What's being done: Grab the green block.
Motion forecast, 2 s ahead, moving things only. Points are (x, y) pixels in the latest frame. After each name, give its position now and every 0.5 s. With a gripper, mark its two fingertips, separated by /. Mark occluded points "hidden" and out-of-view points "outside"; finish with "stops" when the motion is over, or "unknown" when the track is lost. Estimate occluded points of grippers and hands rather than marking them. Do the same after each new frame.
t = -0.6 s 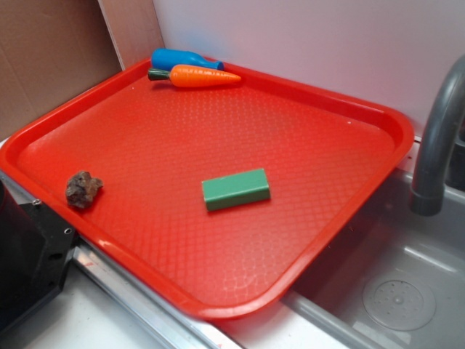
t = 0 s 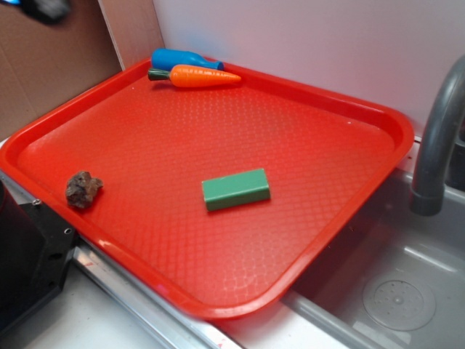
robot's right gripper: (38, 18)/(70, 34) (178, 101)/(206, 133) (218, 155)/(241, 192) (250, 172)/(267, 211) (237, 169)/(249, 198)

